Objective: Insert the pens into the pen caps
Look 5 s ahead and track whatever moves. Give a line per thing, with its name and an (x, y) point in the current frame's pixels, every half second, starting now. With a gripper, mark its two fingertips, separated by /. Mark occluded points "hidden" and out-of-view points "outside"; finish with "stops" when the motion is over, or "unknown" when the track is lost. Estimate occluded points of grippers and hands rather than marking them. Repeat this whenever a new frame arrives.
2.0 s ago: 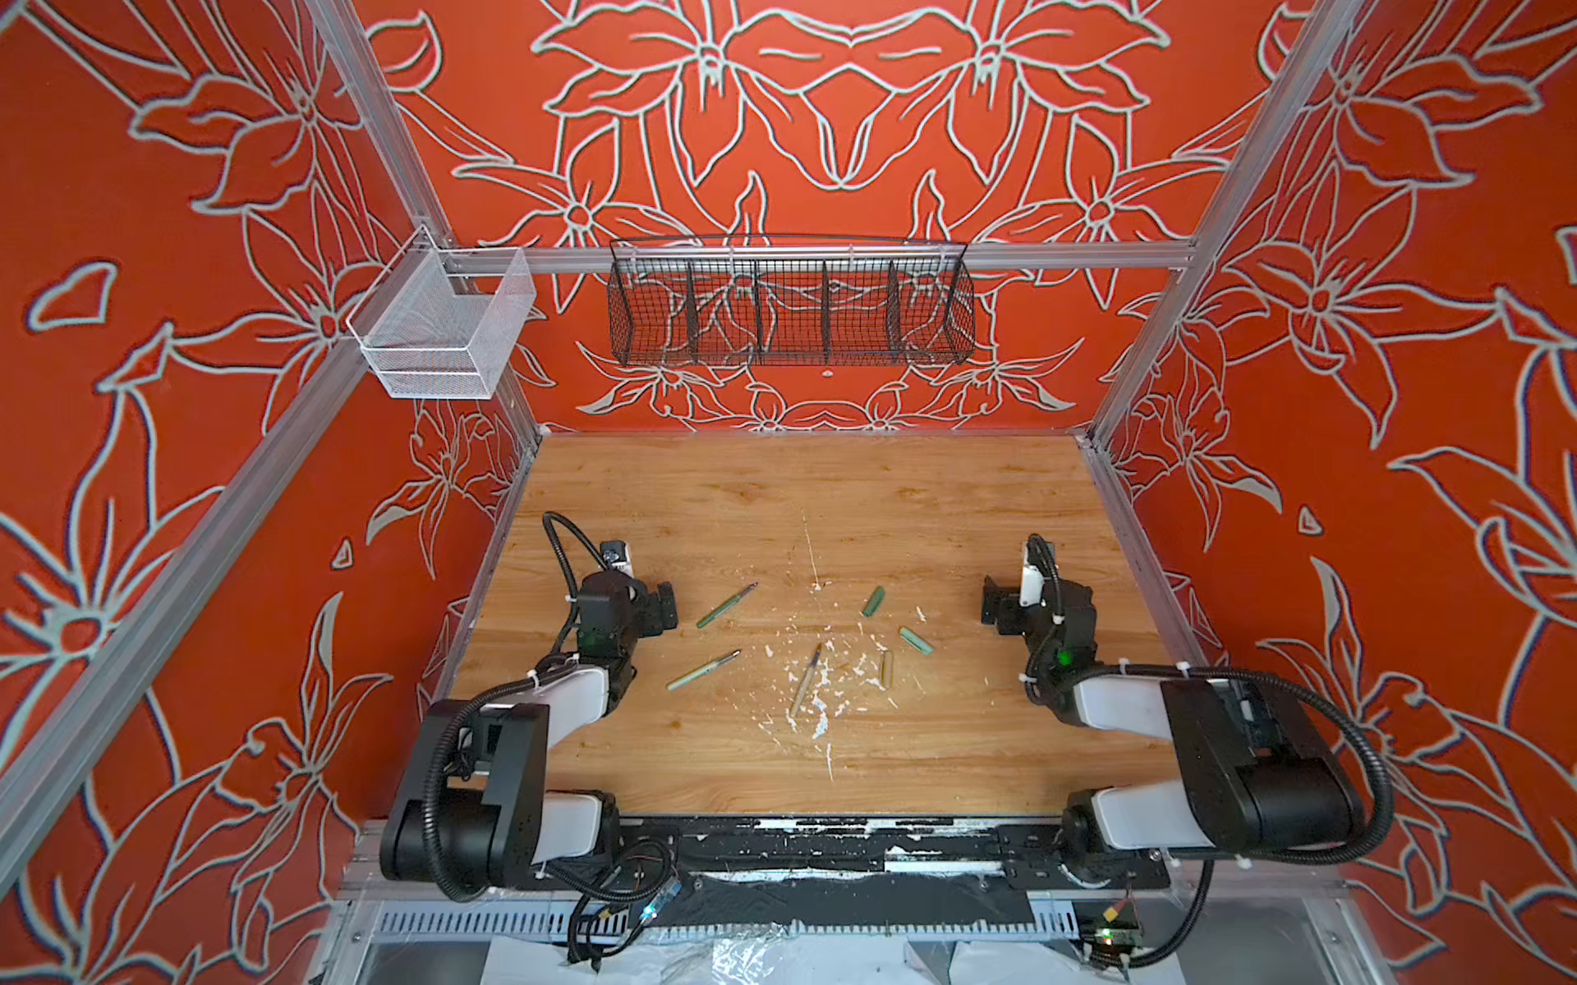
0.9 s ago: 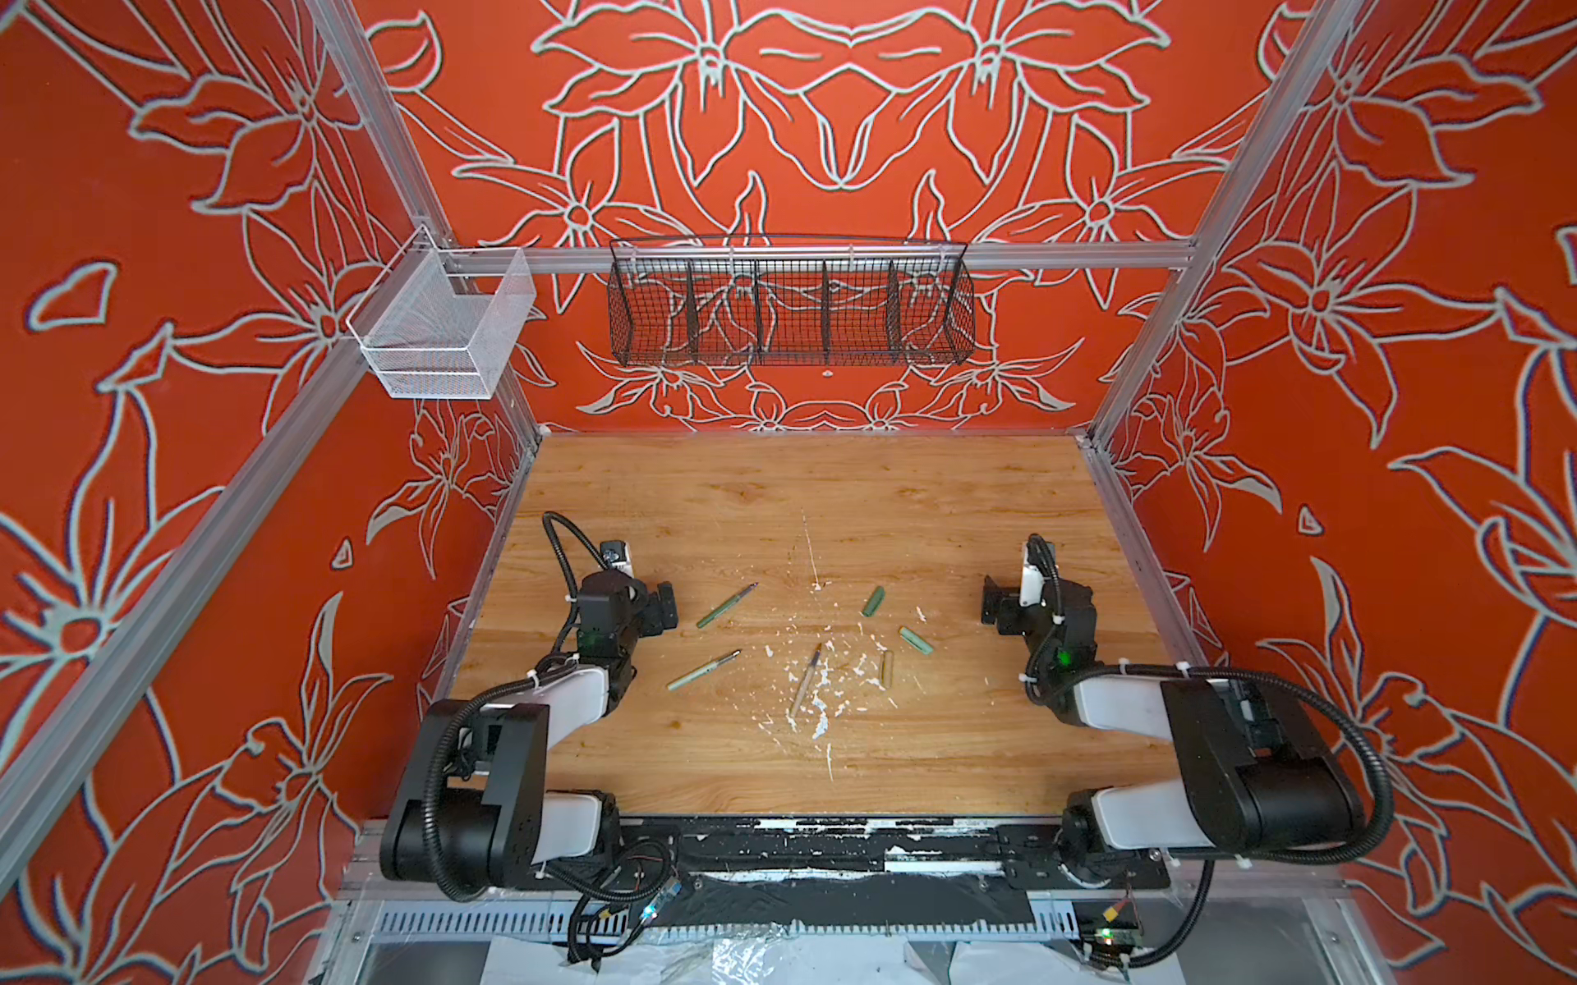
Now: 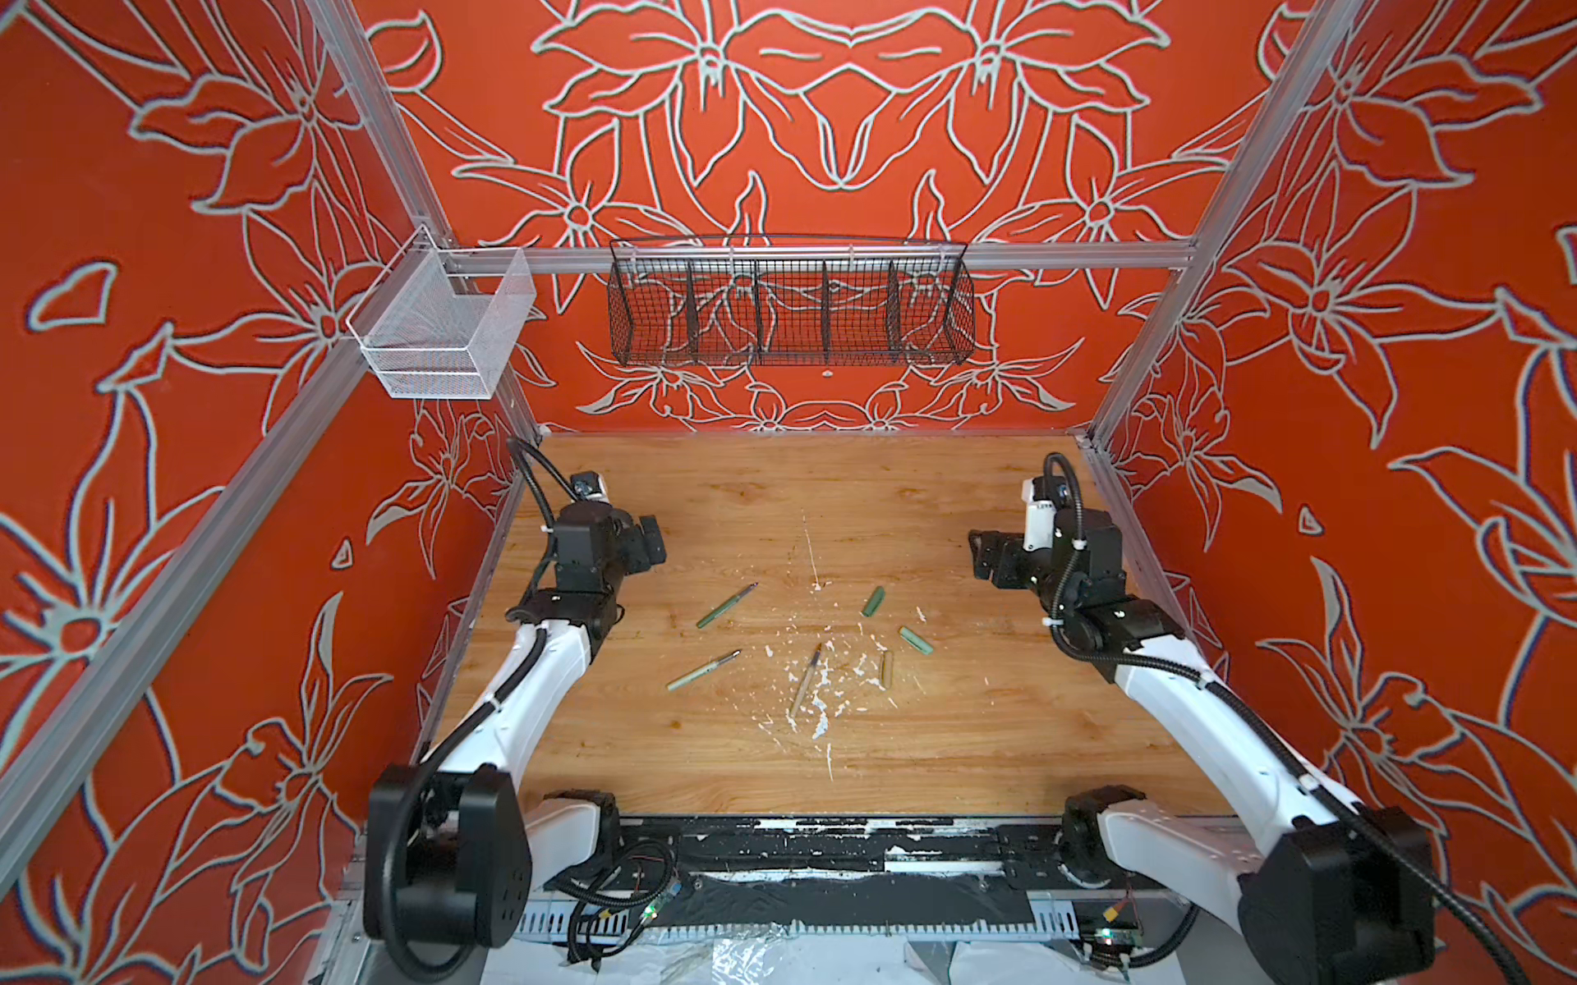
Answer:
robot's left gripper: (590, 535)/(651, 522) (618, 588)/(678, 579) (635, 599)/(691, 588) (641, 596)/(696, 585) (638, 597)/(693, 584) (637, 597)/(692, 584) (636, 597)/(692, 585) (629, 601)/(686, 587) (619, 605)/(677, 587) (629, 608)/(686, 592) (662, 601)/(719, 593)
robot's right gripper: (971, 535)/(1023, 537) (910, 605)/(942, 604) (883, 616)/(904, 617) (863, 593)/(880, 593) (864, 598)/(881, 596) (859, 605)/(878, 600) (869, 607)/(887, 601) (864, 597)/(879, 591) stops

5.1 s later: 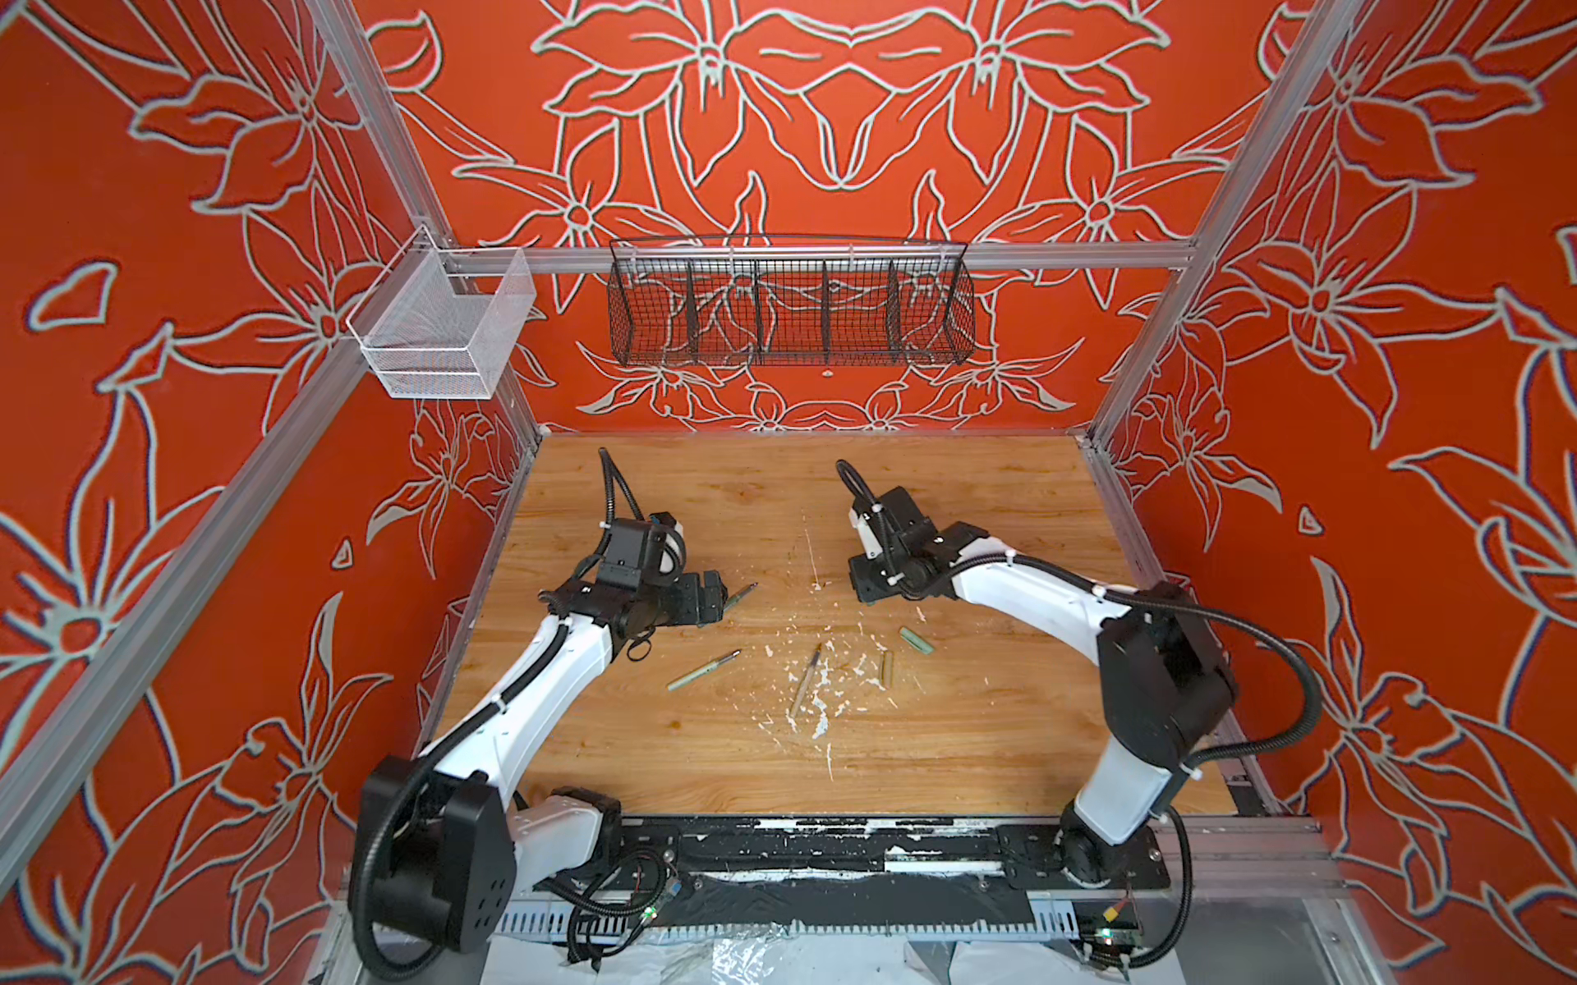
dark green pen cap: hidden (870, 593) (884, 594) (891, 589) (897, 589) (897, 587) (897, 582) (897, 577) (901, 563) (911, 527) (930, 515)
dark green pen: (727, 603) (727, 603) (727, 603) (727, 603) (727, 603) (729, 605) (732, 609) (733, 611) (756, 606) (840, 578) (873, 589)
robot's left gripper: (668, 599)/(725, 594) (691, 606)/(738, 617) (696, 603)/(739, 619) (708, 606)/(738, 619) (716, 607)/(737, 615) (718, 610)/(735, 616) (718, 616)/(736, 621) (727, 619)/(730, 620) (746, 612)/(749, 613) (828, 604)/(831, 606) (869, 613)/(871, 616)
robot's right gripper: (858, 579)/(866, 578) (864, 578)/(870, 578) (880, 582)/(886, 582) (889, 569)/(894, 569) (892, 569)/(897, 569) (892, 568)/(898, 568) (892, 561)/(898, 561) (893, 562)/(899, 562) (897, 543)/(902, 543) (913, 505)/(918, 505) (935, 502)/(938, 502)

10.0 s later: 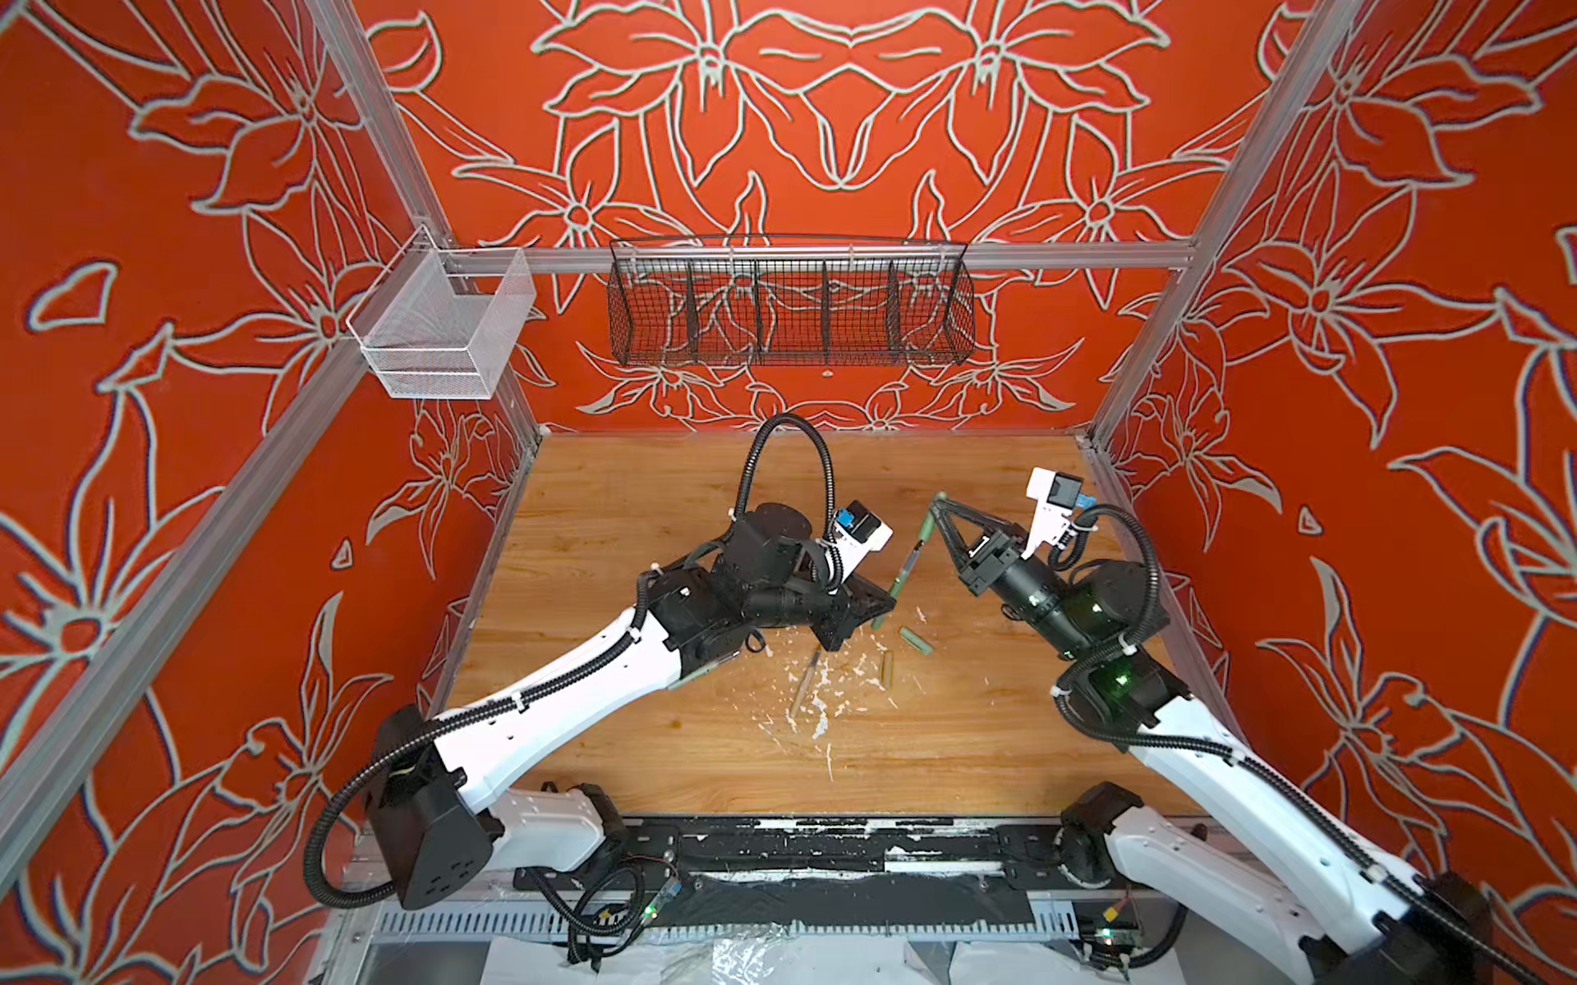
robot's right gripper: (934, 504)/(937, 503) (929, 512)/(931, 510) (940, 525)/(942, 524) (937, 522)/(939, 521) (934, 517)/(936, 517) (924, 527)/(926, 526) (924, 536)/(927, 535) (918, 545)/(926, 542) (933, 534)/(948, 525) (914, 525)/(928, 519) (914, 522)/(923, 517)

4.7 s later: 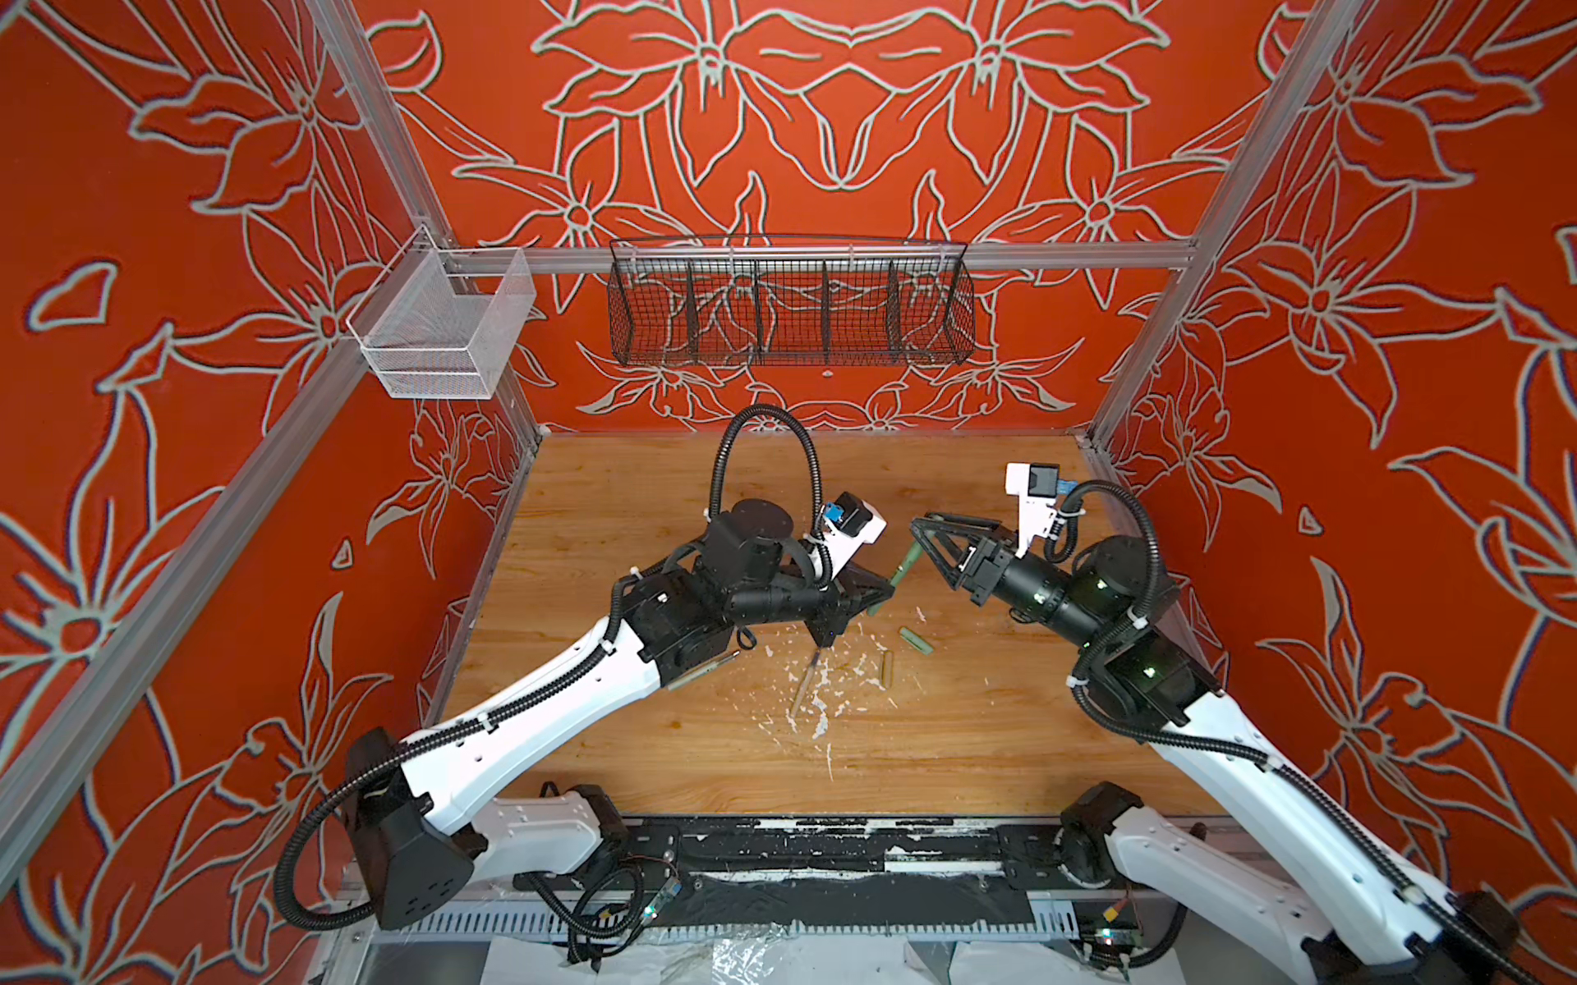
dark green pen cap: (917, 547) (919, 545) (919, 542) (921, 536) (918, 531) (913, 540) (911, 552) (920, 516) (922, 499) (917, 512) (917, 517)
dark green pen: (892, 581) (894, 579) (894, 579) (896, 573) (892, 568) (886, 576) (884, 586) (894, 554) (898, 539) (894, 551) (894, 555)
robot's left gripper: (888, 588)/(890, 591) (888, 589)/(890, 592) (887, 587)/(889, 590) (892, 579)/(894, 582) (890, 571)/(892, 574) (885, 573)/(887, 576) (880, 581)/(882, 584) (886, 567)/(888, 570) (889, 549)/(891, 552) (886, 563)/(888, 566) (887, 564)/(889, 567)
robot's right gripper: (913, 523)/(925, 516) (916, 519)/(922, 515) (911, 515)/(914, 514) (914, 512)/(917, 511) (911, 507)/(913, 506) (903, 514)/(906, 513) (901, 530)/(904, 529) (896, 542)/(901, 540) (908, 541)/(927, 531) (905, 517)/(918, 509) (907, 507)/(915, 502)

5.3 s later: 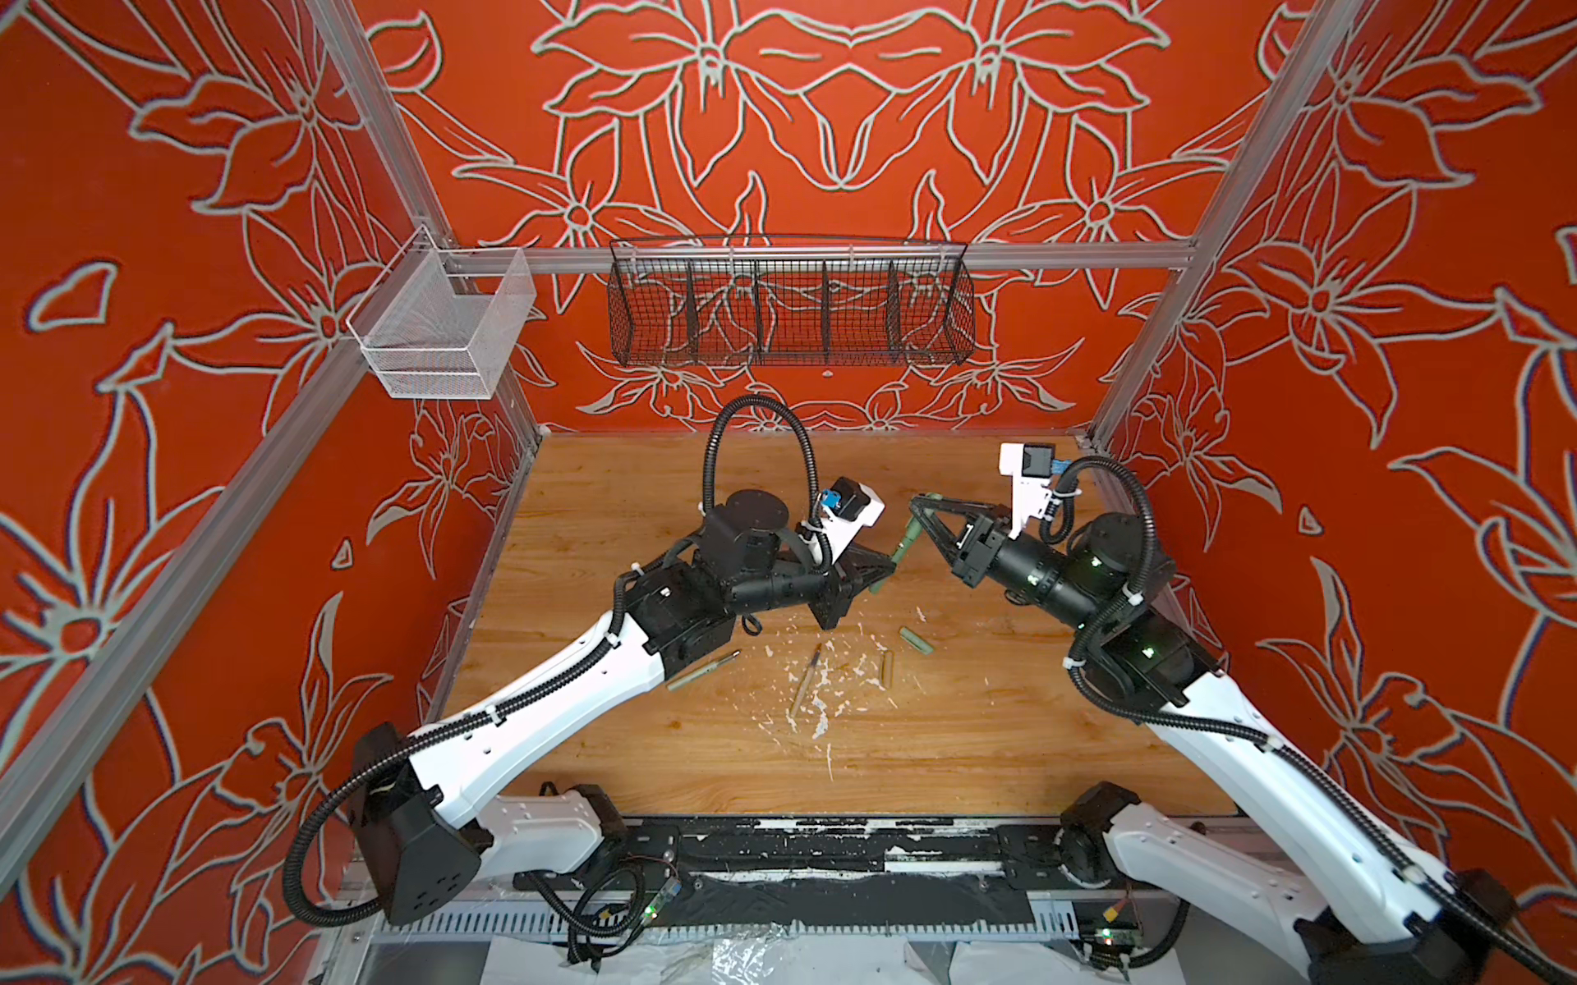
dark green pen cap: (917, 520) (919, 514) (914, 533) (906, 541) (863, 523) (820, 513) (791, 527) hidden hidden hidden hidden
dark green pen: (894, 557) (894, 550) (887, 567) (882, 575) (847, 557) (811, 544) (782, 555) (776, 566) (772, 571) (766, 571) hidden
robot's left gripper: (890, 564)/(892, 567) (892, 553)/(894, 556) (885, 564)/(888, 567) (881, 572)/(883, 575) (862, 578)/(864, 581) (797, 561)/(799, 562) (778, 568)/(780, 569) (772, 570)/(775, 570) (768, 579)/(773, 579) (755, 575)/(792, 577) (729, 547)/(786, 553)
robot's right gripper: (911, 504)/(914, 502) (911, 496)/(914, 495) (906, 515)/(909, 513) (904, 525)/(908, 524) (914, 516)/(930, 509) (942, 551)/(970, 550) (941, 599)/(972, 598) (939, 608)/(970, 606) (938, 613)/(968, 611) (941, 623)/(972, 621) (918, 649)/(950, 643)

